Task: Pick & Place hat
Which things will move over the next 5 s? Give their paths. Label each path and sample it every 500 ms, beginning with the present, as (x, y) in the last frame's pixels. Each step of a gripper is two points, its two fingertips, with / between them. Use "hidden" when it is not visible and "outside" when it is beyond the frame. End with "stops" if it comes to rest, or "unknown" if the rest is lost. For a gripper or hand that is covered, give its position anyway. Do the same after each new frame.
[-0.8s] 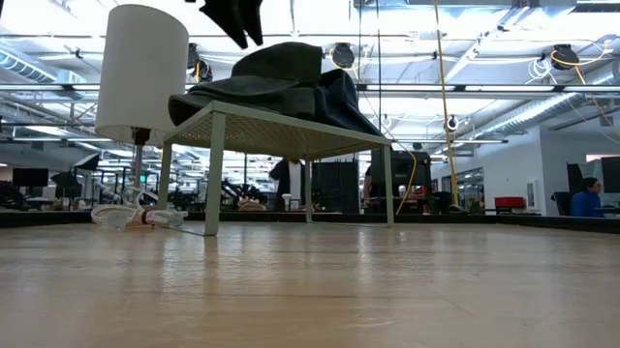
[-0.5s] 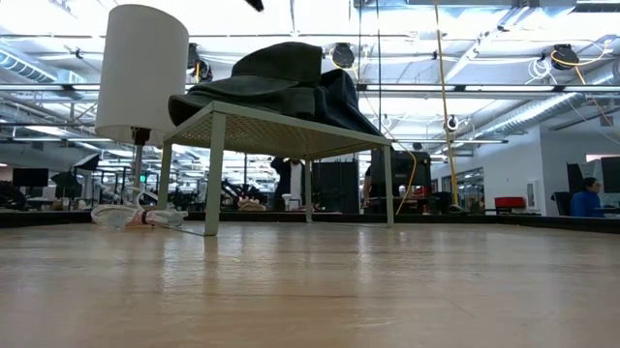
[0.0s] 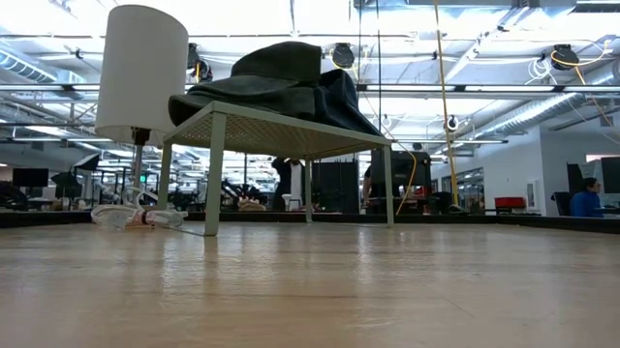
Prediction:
robot's left gripper: outside outside outside (144, 1)/outside (138, 13)/outside (129, 18)/outside (133, 34)/(86, 1) (125, 23)/outside (135, 29)/outside stops
robot's right gripper: outside outside outside/(442, 18) (485, 31)/(459, 62) (497, 41)/(470, 70) (492, 59)/(470, 83) (495, 57)/(477, 79) (505, 56)/(486, 78) (501, 82)/(485, 101) stops

